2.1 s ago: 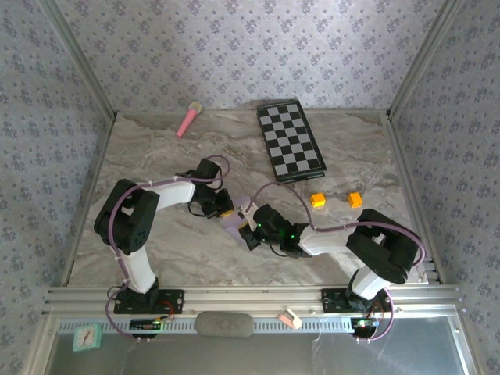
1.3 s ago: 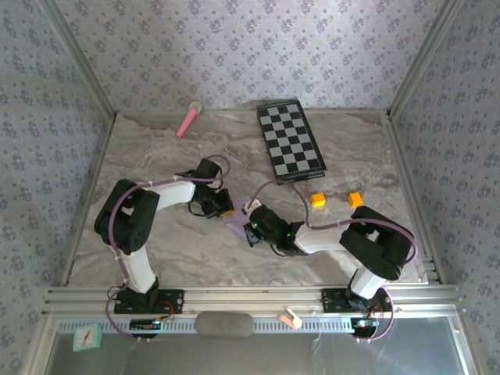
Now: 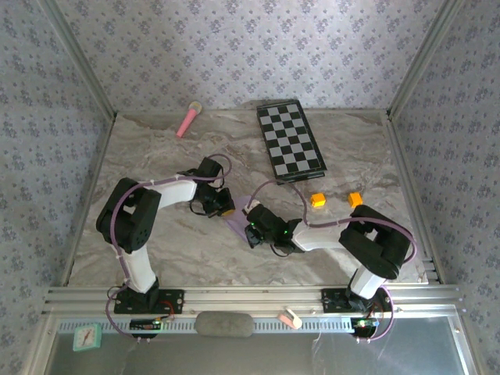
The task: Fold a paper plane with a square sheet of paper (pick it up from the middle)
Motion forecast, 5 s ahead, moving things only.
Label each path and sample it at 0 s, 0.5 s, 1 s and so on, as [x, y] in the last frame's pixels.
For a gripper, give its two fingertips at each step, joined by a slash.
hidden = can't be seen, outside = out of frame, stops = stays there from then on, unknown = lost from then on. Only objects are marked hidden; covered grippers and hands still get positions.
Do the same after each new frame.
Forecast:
robot's left gripper: [231, 212]/[233, 211] [232, 211]/[233, 211] [232, 211]/[233, 211] [228, 204]/[231, 202] [237, 221]/[240, 219] [239, 224]/[241, 222] stops

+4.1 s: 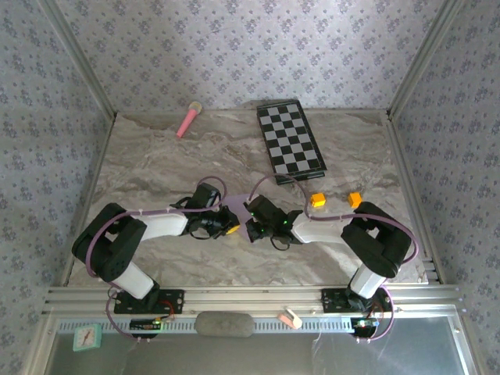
robot's right gripper: [251, 225]/[251, 225] [251, 225]/[251, 225] [251, 224]/[251, 224] [251, 224]/[251, 224] [249, 223]/[252, 222] [249, 220]/[253, 219] [245, 234]/[247, 234] [248, 235]/[249, 235] stops

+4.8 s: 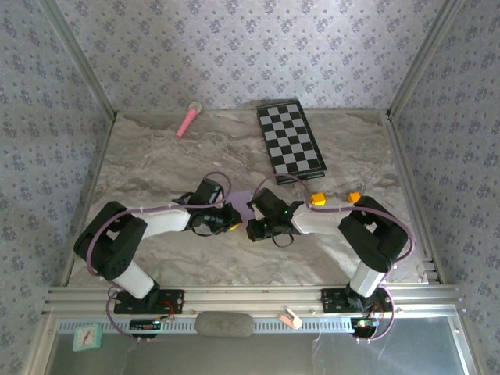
robot's left gripper: [239, 224]/[242, 222] [239, 224]/[241, 222] [239, 224]/[241, 223] [239, 224]/[240, 223] [240, 224]/[241, 223] [239, 224]/[241, 223] [240, 223]/[241, 222] [243, 221]/[244, 220] [243, 226]/[245, 226] [229, 218]/[230, 217] [235, 211]/[236, 210]

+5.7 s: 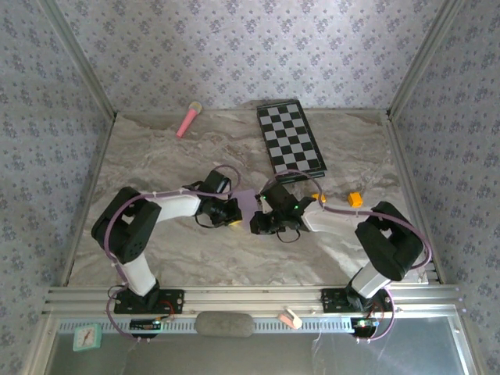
robot's left gripper: [239, 220]/[240, 220] [240, 220]/[241, 220] [240, 220]/[240, 220] [240, 220]/[240, 220] [240, 201]/[247, 198] [224, 216]/[233, 206] [230, 221]/[237, 212] [234, 221]/[239, 215] [233, 222]/[239, 215] [235, 220]/[239, 216] [236, 215]/[240, 211]
robot's right gripper: [252, 229]/[254, 229] [250, 227]/[251, 227] [251, 229]/[252, 229] [263, 241]/[264, 241] [271, 216]/[276, 216] [251, 214]/[257, 215] [251, 220]/[256, 221] stops

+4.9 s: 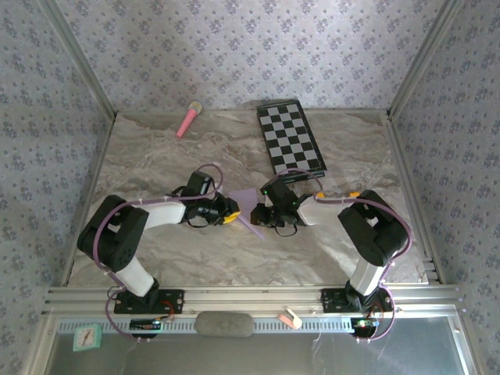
purple square paper sheet: [247, 209] [248, 209] [243, 205] [239, 202] [237, 204] [236, 204] [233, 205] [230, 207] stops
robot's left gripper: [236, 216]/[240, 212] [238, 216]/[242, 212] [239, 215]/[240, 214] [234, 205]/[234, 205] [233, 207]/[233, 207] [234, 207]/[234, 207] [232, 207]/[233, 205] [211, 210]/[214, 204] [222, 222]/[224, 219] stops
robot's right gripper: [253, 220]/[257, 221] [253, 220]/[257, 220] [253, 218]/[260, 219] [261, 209]/[276, 204] [244, 222]/[255, 211] [242, 223]/[249, 216] [244, 220]/[247, 217] stops

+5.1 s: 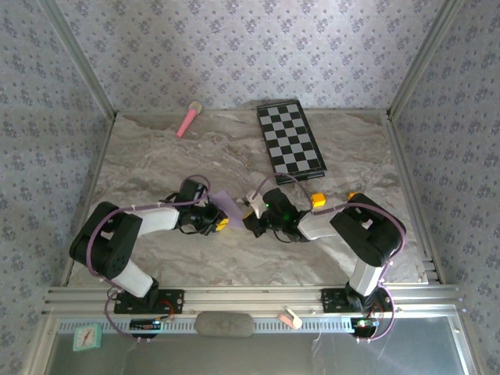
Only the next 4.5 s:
robot's left gripper: [225, 224]/[227, 221] [225, 224]/[227, 222] [222, 221]/[225, 217] [223, 222]/[227, 218] [229, 218]/[235, 212] stops

